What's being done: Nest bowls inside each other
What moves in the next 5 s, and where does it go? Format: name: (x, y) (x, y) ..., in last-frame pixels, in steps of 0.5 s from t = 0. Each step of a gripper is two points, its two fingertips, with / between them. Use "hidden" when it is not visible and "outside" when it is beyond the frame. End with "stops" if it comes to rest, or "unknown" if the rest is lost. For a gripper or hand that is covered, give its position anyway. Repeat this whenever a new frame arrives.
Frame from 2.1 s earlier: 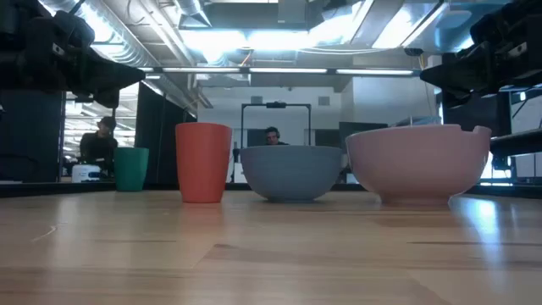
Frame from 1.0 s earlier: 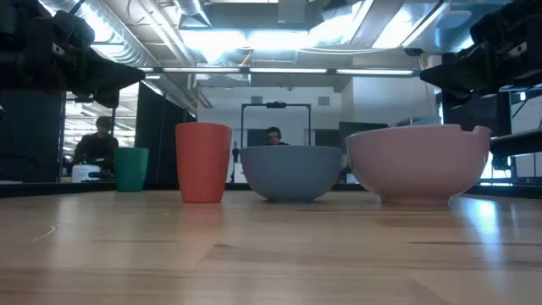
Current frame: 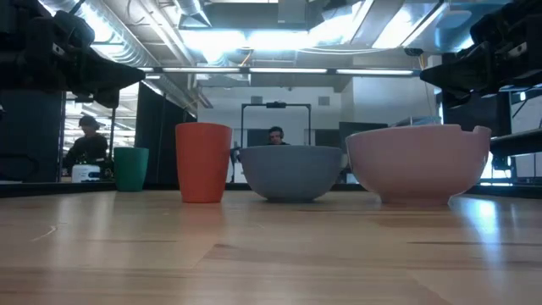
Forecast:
robot's left gripper: (143, 76)/(143, 76) (143, 75)/(143, 75) (143, 76)/(143, 76) (143, 74)/(143, 74) (148, 64)/(148, 64) (152, 77)/(152, 77) (153, 79)/(153, 79) (153, 76)/(153, 76) (153, 77)/(153, 77) (153, 77)/(153, 77) (153, 81)/(153, 81)
robot's right gripper: (423, 71)/(423, 71) (423, 71)/(423, 71) (423, 71)/(423, 71) (423, 71)/(423, 71) (415, 68)/(415, 68) (412, 16)/(412, 16) (428, 26)/(429, 26) (405, 89)/(414, 91) (393, 129)/(402, 130) (398, 151)/(407, 151) (406, 172)/(413, 172)

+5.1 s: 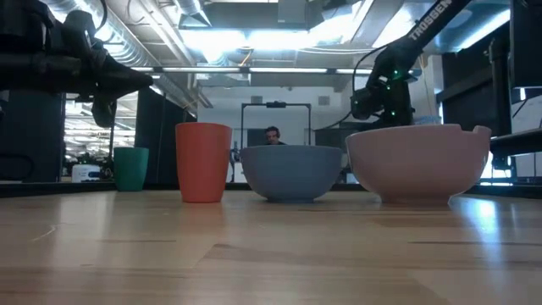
large pale pink notched bowl: (418, 164) (418, 164) (418, 164) (418, 164) (418, 164) (418, 164) (418, 164) (418, 164) (422, 164) (429, 164) (429, 164)
blue-gray bowl: (291, 173) (291, 173) (291, 173) (291, 173) (291, 173) (291, 173) (291, 173) (291, 173) (294, 171) (302, 145) (357, 102)
dark teal bowl: hidden hidden (398, 105) (413, 99) (412, 147) hidden hidden hidden hidden hidden hidden
robot's right gripper: (406, 172)/(412, 172) (394, 150)/(394, 150) (385, 88)/(385, 88) (412, 81)/(412, 81) (415, 122)/(414, 124) (407, 83)/(404, 94) (334, 54)/(330, 69) (325, 120)/(319, 129) (323, 154)/(320, 157) (303, 127)/(303, 127) (353, 82)/(353, 82)

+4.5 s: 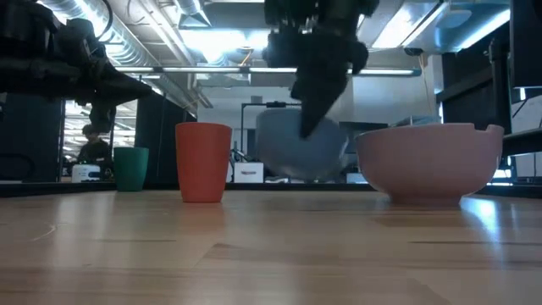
blue-gray bowl: (302, 145) (357, 102) (403, 106) (428, 133) (428, 144) (428, 149) stops
robot's right gripper: (303, 127)/(303, 127) (353, 82)/(353, 82) (416, 95)/(416, 95) (432, 116)/(431, 116) (418, 101)/(415, 108) outside/(519, 25) outside outside outside outside (475, 81)/(475, 81)

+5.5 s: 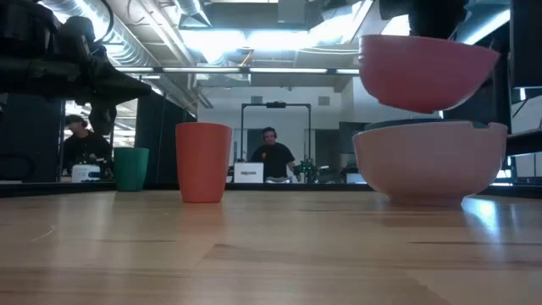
large pale pink notched bowl: (430, 163) (430, 163) (431, 163) (430, 163) (429, 163) (429, 163) (428, 163) (427, 163) (426, 163) (411, 163) (381, 163)
blue-gray bowl: (427, 152) (427, 152) (427, 151) (427, 151) (426, 151) (426, 151) (425, 151) (424, 151) (422, 151) (408, 151) (379, 152)
rose pink bowl: (427, 73) (420, 103) (430, 125) (429, 133) (426, 138) (426, 135) (425, 135) (424, 135) (422, 135) (408, 135) (380, 136)
robot's right gripper: (418, 73)/(418, 73) (417, 91)/(417, 91) (426, 122)/(426, 123) (427, 127)/(427, 130) (428, 101)/(428, 107) (484, 75)/(482, 80) (534, 110)/(534, 110) (532, 149)/(532, 149) (511, 150)/(511, 150) (493, 152)/(493, 152) (455, 159)/(455, 159)

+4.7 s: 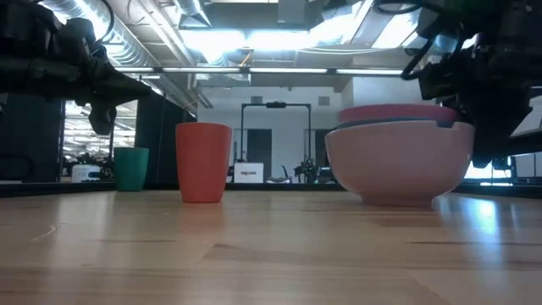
large pale pink notched bowl: (400, 163) (365, 163) (329, 164) stops
blue-gray bowl: (397, 152) (363, 152) (328, 152) stops
rose pink bowl: (398, 136) (364, 136) (329, 137) stops
robot's left gripper: (151, 92)/(151, 92) (151, 92)/(151, 92) (151, 92)/(151, 92) (151, 90)/(151, 90) (148, 60)/(148, 60) (109, 5)/(107, 3) outside outside outside outside outside
robot's right gripper: (480, 162)/(480, 162) (428, 154)/(428, 154) (401, 151)/(401, 151) (392, 92)/(392, 92) (331, 36)/(331, 36) (343, 52)/(343, 52) (356, 59)/(356, 59) (356, 59)/(356, 59) (359, 61)/(359, 61) stops

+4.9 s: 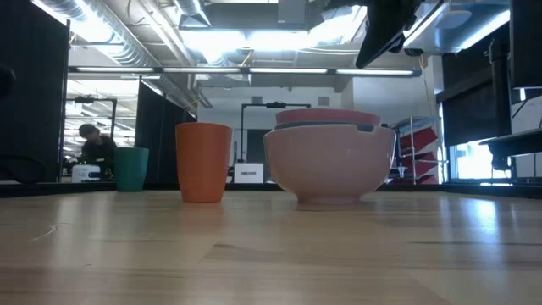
translucent magenta bowl: hidden hidden hidden (100, 30) (288, 40) (306, 80) (323, 121) hidden hidden hidden hidden
robot's left gripper: outside outside outside (142, 67)/(142, 67) (283, 60)/(283, 60) (313, 105)/(313, 105) (314, 126)/(314, 126) (320, 116)/(321, 113) (273, 71)/(271, 68) (191, 59)/(192, 58) (148, 110)/(152, 111)
robot's right gripper: (360, 60)/(360, 60) (362, 61)/(362, 61) (369, 44)/(369, 44) (428, 27)/(428, 27) (460, 63)/(460, 63) (462, 75)/(462, 75) (462, 74)/(462, 74) (462, 74)/(462, 74) (456, 69)/(456, 69) (445, 64)/(445, 64) (436, 55)/(436, 55)

